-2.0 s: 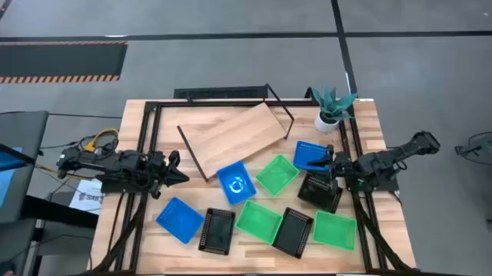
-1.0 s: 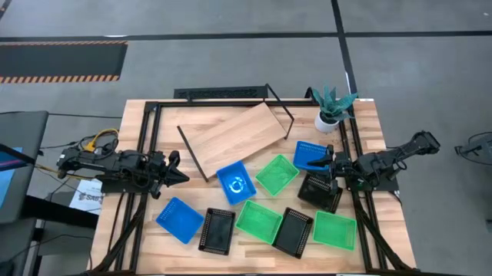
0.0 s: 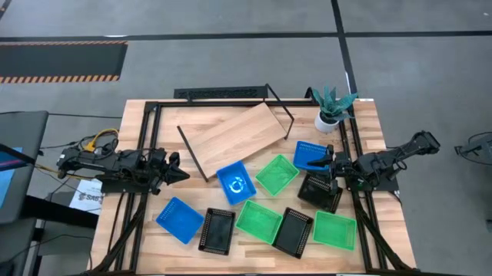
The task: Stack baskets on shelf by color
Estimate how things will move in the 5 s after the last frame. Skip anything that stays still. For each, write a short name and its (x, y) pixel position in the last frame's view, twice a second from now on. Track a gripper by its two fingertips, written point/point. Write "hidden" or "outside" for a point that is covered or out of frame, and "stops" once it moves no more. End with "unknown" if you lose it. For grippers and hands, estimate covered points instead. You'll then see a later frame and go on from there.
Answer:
robot's left gripper: (189, 177)/(189, 177) (190, 164)/(190, 164) (187, 151)/(183, 152) (178, 142)/(172, 145) (180, 139)/(174, 144) (190, 142)/(192, 145) (197, 147)/(201, 150) stops
robot's right gripper: (307, 171)/(306, 164) (307, 171)/(306, 164) (310, 165)/(309, 159) (325, 142)/(321, 138) (320, 132)/(322, 125) (317, 142)/(324, 136) (316, 162)/(324, 155) (304, 170)/(308, 161) (309, 173)/(312, 164) (325, 163)/(335, 161) (323, 159)/(333, 158)

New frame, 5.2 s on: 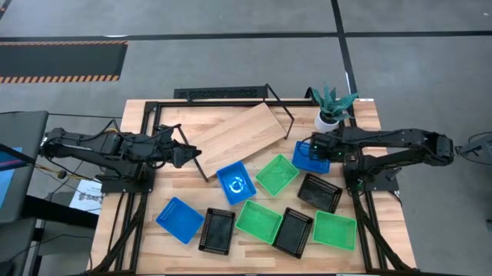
blue plastic basket: (311, 157) (307, 153) (302, 150) (286, 140) (271, 130) (266, 121) stops
robot's right gripper: (321, 159)/(330, 160) (325, 160)/(326, 160) (318, 148)/(318, 148) (295, 145)/(295, 146) (278, 142)/(279, 144) (277, 130)/(277, 131) (277, 128)/(279, 131) (271, 121)/(278, 127) (265, 149)/(272, 147) (248, 168)/(252, 162) (245, 175)/(248, 167)

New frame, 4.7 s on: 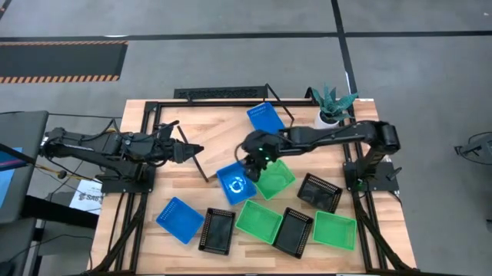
blue plastic basket: (236, 182) (236, 182) (236, 182) (236, 182) (235, 182) (238, 182) (251, 134) (264, 95) (264, 105) (264, 112) (264, 113)
robot's left gripper: (200, 146)/(203, 148) (201, 152)/(205, 154) (200, 156)/(204, 160) (200, 156)/(204, 160) (200, 156)/(204, 160) (200, 156)/(205, 160) (200, 158)/(204, 162) (200, 150)/(205, 153) (198, 144)/(204, 146) stops
robot's right gripper: (242, 168)/(245, 160) (246, 187)/(248, 175) (239, 208)/(236, 195) (239, 209)/(237, 196) (247, 205)/(246, 194) (242, 197)/(242, 197) (256, 158)/(256, 157) (271, 113)/(271, 113) (272, 119)/(271, 118) (272, 127)/(271, 126) (272, 127)/(272, 125)

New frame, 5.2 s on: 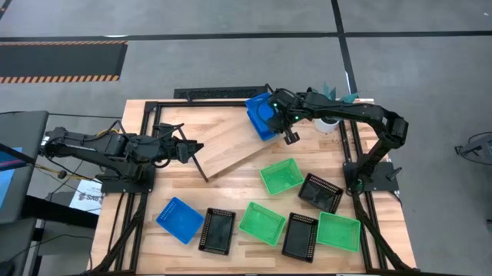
blue plastic basket: (264, 113) (266, 116) (265, 119) (265, 120) (265, 119) (264, 119) (265, 119) (265, 119) (264, 120) (260, 121) (258, 122)
robot's left gripper: (197, 142)/(203, 144) (197, 142)/(203, 145) (197, 142)/(203, 145) (197, 142)/(203, 145) (197, 142)/(203, 144) (197, 142)/(203, 144) (197, 141)/(203, 143) (197, 141)/(203, 143) (197, 141)/(203, 143) (199, 151)/(204, 153) (196, 163)/(202, 165)
robot's right gripper: (273, 127)/(272, 125) (274, 129)/(273, 127) (274, 130)/(272, 126) (274, 135)/(270, 126) (270, 145)/(266, 137) (267, 140)/(264, 133) (266, 137)/(263, 129) (266, 139)/(263, 133) (267, 138)/(266, 136) (261, 132)/(257, 122) (262, 149)/(258, 138)

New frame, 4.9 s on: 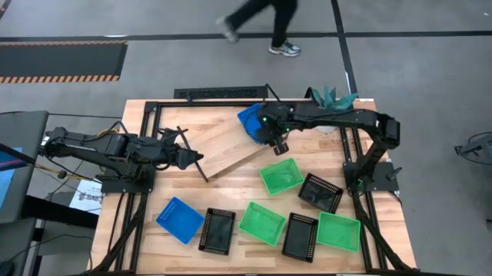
robot's left gripper: (197, 154)/(203, 157) (179, 209)/(187, 214) (171, 220)/(180, 227) (185, 228)/(194, 235) (191, 223)/(199, 230) (192, 214)/(199, 220) (193, 212)/(200, 219) stops
robot's right gripper: (263, 142)/(259, 131) (259, 175)/(255, 164) (246, 207)/(244, 194) (231, 213)/(231, 201) (226, 218)/(227, 207) (226, 212)/(228, 201) (227, 216)/(228, 206) (226, 211)/(227, 201) (226, 213)/(227, 203) (243, 203)/(241, 193) (265, 183)/(268, 175)

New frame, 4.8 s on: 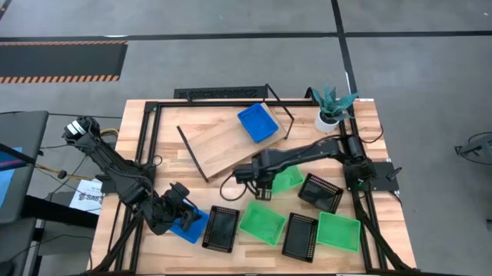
green plastic basket: (281, 176) (281, 177) (281, 175) (271, 170) (227, 151) (230, 142) (232, 137) stops
robot's left gripper: (194, 210)/(201, 217) (194, 209)/(201, 216) (195, 208)/(202, 215) (196, 207)/(203, 214) (196, 204)/(204, 210) (196, 198)/(205, 204) (196, 198)/(204, 203) (196, 198)/(204, 204) stops
robot's right gripper: (264, 185)/(265, 176) (264, 185)/(268, 176) (265, 188)/(269, 181) (264, 186)/(264, 185) (239, 168)/(238, 167) (239, 152)/(239, 151) (241, 154)/(240, 153) (243, 149)/(240, 145) (249, 148)/(247, 138) (281, 184)/(286, 175) (279, 236)/(279, 225)

